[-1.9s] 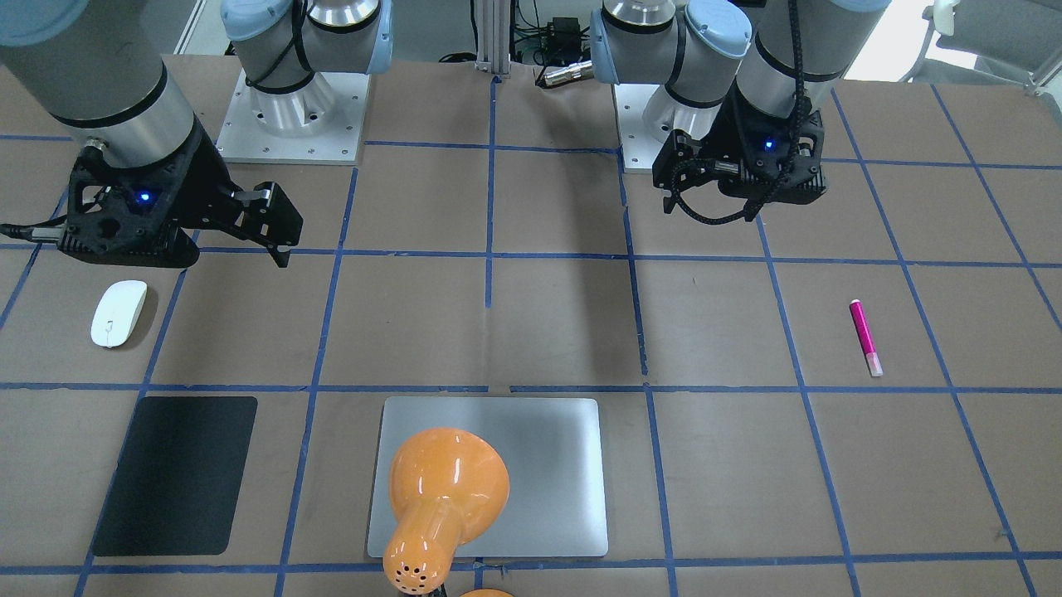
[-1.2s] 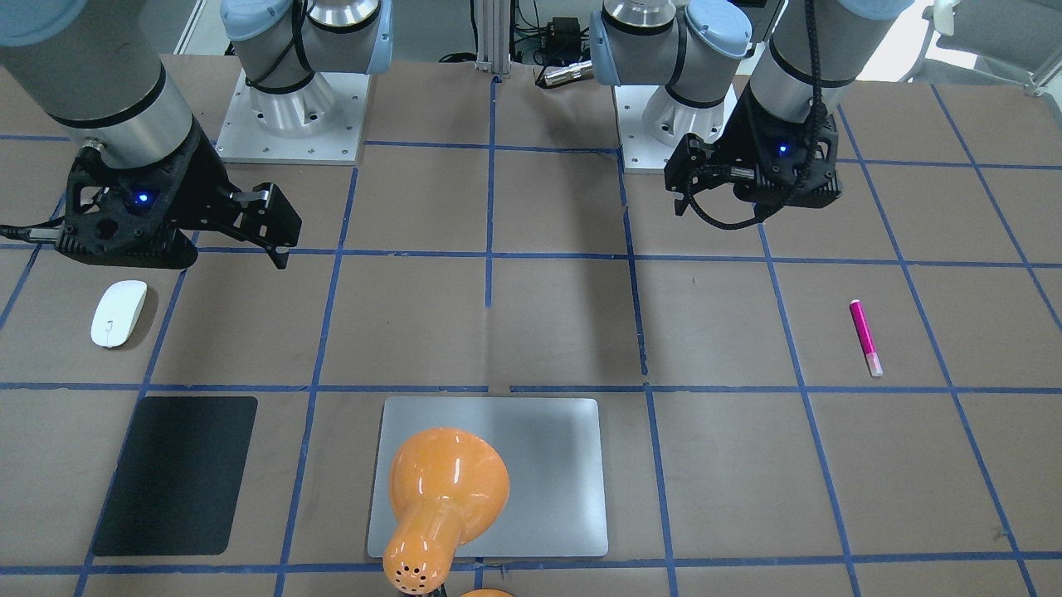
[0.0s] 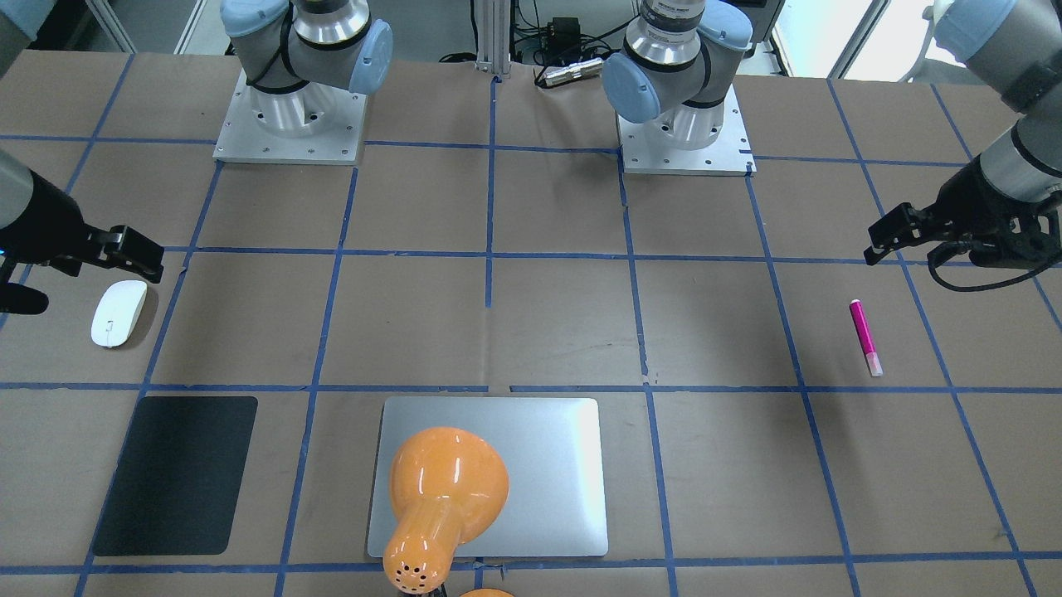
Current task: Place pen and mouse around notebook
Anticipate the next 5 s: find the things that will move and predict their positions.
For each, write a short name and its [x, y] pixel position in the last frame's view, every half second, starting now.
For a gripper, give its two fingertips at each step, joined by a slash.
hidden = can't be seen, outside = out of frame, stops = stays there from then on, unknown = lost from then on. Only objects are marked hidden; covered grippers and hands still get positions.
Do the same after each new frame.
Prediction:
white computer mouse: [118, 313] [118, 313] [118, 313] [118, 313] [114, 315] [97, 320] [97, 341] [126, 392] [156, 443] [174, 474] [174, 474]
robot's left gripper: [924, 263]/[866, 261] [934, 282]/[876, 278] [926, 297]/[871, 296] [915, 311]/[864, 311] [908, 326]/[858, 327] [908, 334]/[858, 335] [900, 339]/[859, 340] [891, 342]/[852, 342] [888, 343]/[850, 344] [879, 345]/[856, 345] [877, 343]/[868, 343]
robot's right gripper: [160, 276]/[85, 270] [133, 314]/[69, 305] [152, 301]/[94, 294] [146, 318]/[86, 314] [144, 318]/[89, 314] [136, 320]/[97, 317] [102, 349]/[58, 348] [138, 452]/[92, 454] [193, 475]/[149, 474] [200, 472]/[149, 470] [180, 459]/[107, 456]

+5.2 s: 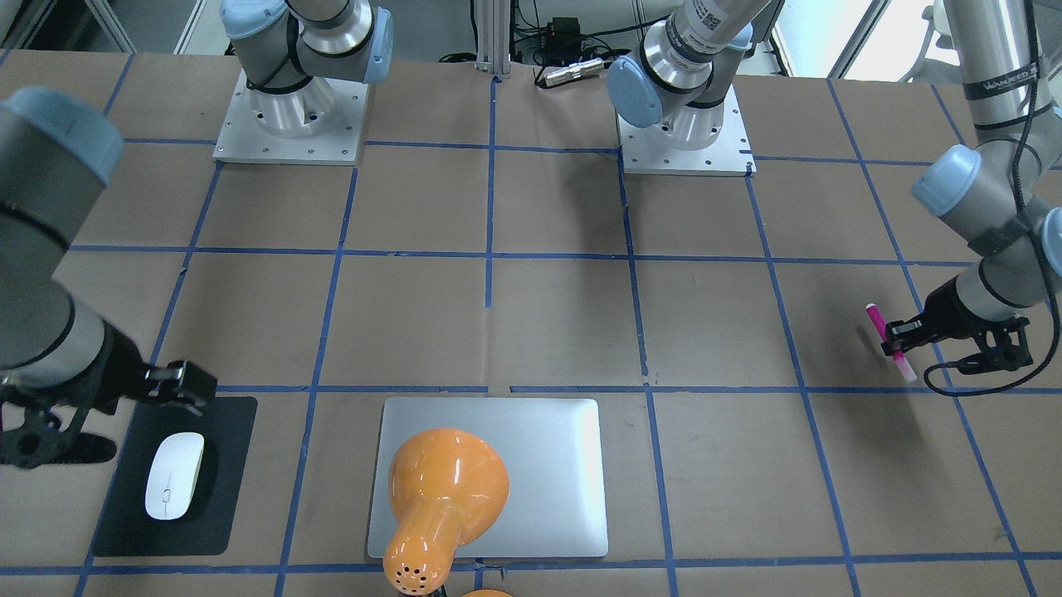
pink pen: [889, 342] [827, 353] [765, 365] [696, 370] [613, 361] [530, 351] [509, 349] [496, 347] stops
robot's left gripper: [892, 349]/[883, 350] [897, 364]/[888, 367] [810, 375]/[802, 381] [696, 374]/[690, 382] [590, 360]/[586, 369] [535, 348]/[531, 357] [506, 342]/[503, 352] [501, 341]/[499, 351] [507, 323]/[493, 365] [566, 345]/[527, 389] [640, 349]/[581, 376]
robot's right gripper: [203, 406]/[120, 406] [282, 266]/[195, 267] [270, 270]/[182, 270] stops

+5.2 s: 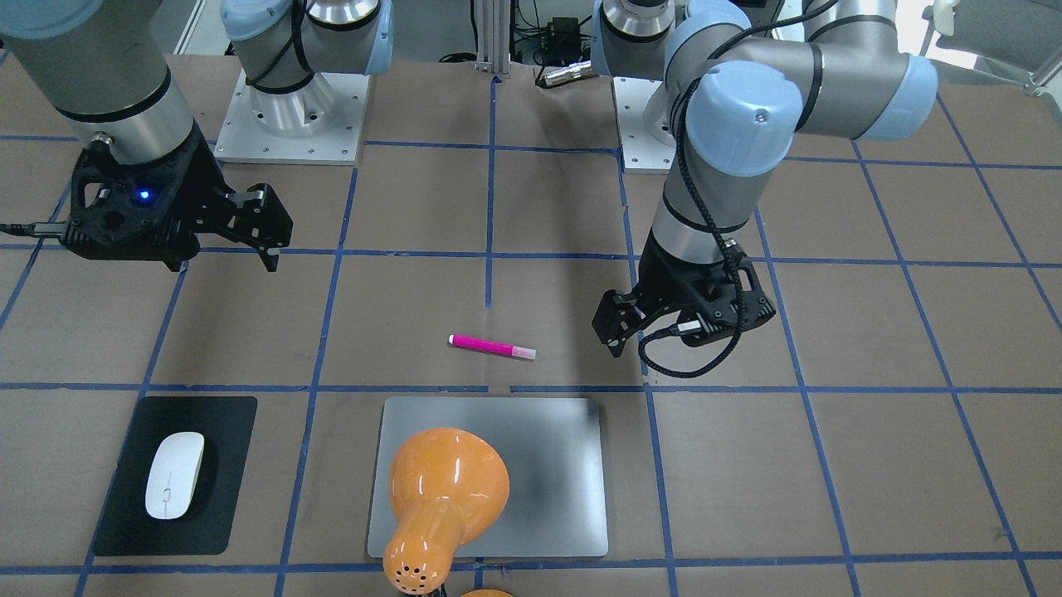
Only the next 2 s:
robot's left gripper: [678, 331]/[614, 352] [732, 266]/[662, 278] [752, 228]/[682, 234] [776, 235]/[704, 234] [777, 239]/[706, 239]

